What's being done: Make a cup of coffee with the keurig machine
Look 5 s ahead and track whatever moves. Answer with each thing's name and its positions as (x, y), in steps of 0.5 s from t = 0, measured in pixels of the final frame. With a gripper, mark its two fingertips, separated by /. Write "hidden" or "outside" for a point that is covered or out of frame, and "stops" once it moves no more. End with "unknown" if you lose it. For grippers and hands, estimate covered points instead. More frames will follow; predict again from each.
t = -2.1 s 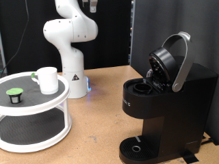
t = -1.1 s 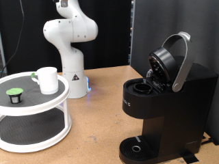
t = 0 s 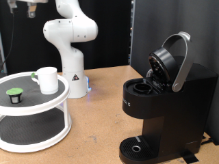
gripper: (32, 15)/(21, 11) (24, 20)/(9, 16) (10, 36)/outside (11, 49)/outside (15, 56)/(1, 50) (18, 60)/(2, 55) (23, 72)/(7, 67) (21, 80)/(5, 74) (18, 88)/(2, 82) (18, 94)/(2, 87) (23, 96)/(7, 89)

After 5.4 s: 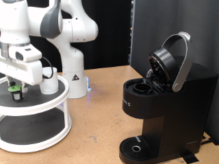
green-topped coffee pod: (17, 92) (17, 83) (24, 77) (38, 77) (56, 75) (74, 67) (90, 63) (106, 60) (122, 56) (118, 53) (120, 55)
gripper: (20, 94)/(11, 90) (23, 89)/(14, 85) (23, 75)/(14, 72) (29, 76)/(23, 72) (42, 75)/(38, 71) (63, 70)/(60, 67) (75, 64)/(73, 61) (96, 61)/(94, 59) (119, 53)/(114, 51) (126, 51)/(120, 49) (122, 48)/(117, 46)

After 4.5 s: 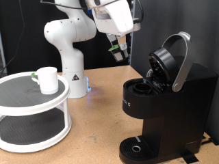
green-topped coffee pod: (118, 53) (120, 55) (123, 56) (128, 58) (137, 63) (140, 70) (139, 78) (140, 81) (141, 84) (143, 88) (143, 89)
gripper: (126, 51)/(120, 49) (122, 48)/(117, 46) (125, 52)/(118, 49) (128, 53)/(121, 50) (134, 55)/(126, 52) (144, 62)/(136, 58) (144, 69)/(136, 65) (144, 78)/(136, 74) (145, 81)/(137, 76) (146, 84)/(138, 79) (147, 88)/(136, 81)

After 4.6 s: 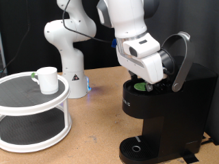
gripper: (146, 84)/(138, 79) (148, 88)/(136, 80) (148, 81)/(134, 72) (141, 61)/(127, 56) (142, 57)/(128, 51) (146, 34)/(134, 31) (136, 20)/(126, 18) (134, 19)/(123, 17) (158, 19)/(145, 17) (176, 26)/(161, 23) (189, 26)/(172, 24)

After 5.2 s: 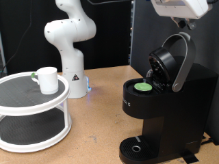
black coffee machine lid with silver handle: (171, 63) (171, 63) (170, 63) (170, 63) (169, 63) (165, 64) (161, 66) (157, 70) (153, 76) (151, 79) (151, 81)
gripper: (192, 27)/(176, 25) (191, 29)/(183, 27) (190, 29)/(190, 29) (190, 37)/(190, 37) (188, 37)/(188, 37) (181, 32)/(181, 32) (174, 33)/(174, 33) (164, 35)/(164, 35) (149, 43)/(149, 43) (135, 56)/(135, 56) (126, 71)/(126, 71)

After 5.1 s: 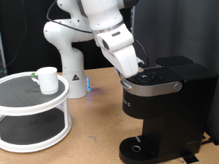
gripper: (124, 75)/(124, 74) (123, 77)/(123, 77) (128, 67)/(128, 67) (127, 52)/(127, 52) (110, 51)/(110, 51) (108, 50)/(108, 50) (101, 46)/(101, 45) (85, 44)/(85, 44) (81, 43)/(81, 43) (74, 35)/(74, 35) (60, 28)/(60, 28)

